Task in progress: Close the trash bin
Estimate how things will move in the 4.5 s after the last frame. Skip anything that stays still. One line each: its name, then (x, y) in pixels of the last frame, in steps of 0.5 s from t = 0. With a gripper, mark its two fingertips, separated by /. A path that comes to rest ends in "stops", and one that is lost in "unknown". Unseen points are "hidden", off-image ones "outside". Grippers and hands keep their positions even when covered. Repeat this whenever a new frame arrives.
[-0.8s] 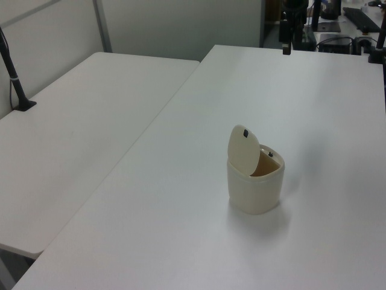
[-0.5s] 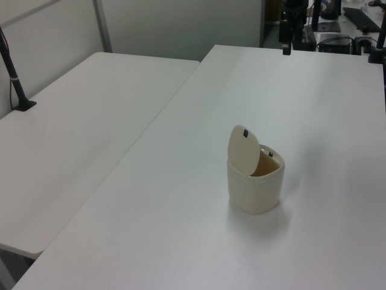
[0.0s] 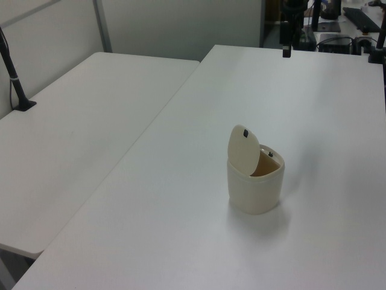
gripper: (296, 46)/(288, 57) (279, 68)/(278, 75) (236, 101)/(236, 101) (225, 116)/(225, 116) (232, 139)/(232, 140) (257, 138)/(257, 138) (267, 147)/(267, 147) (268, 151)/(268, 151) (264, 152)/(265, 152) (266, 131)/(266, 131)

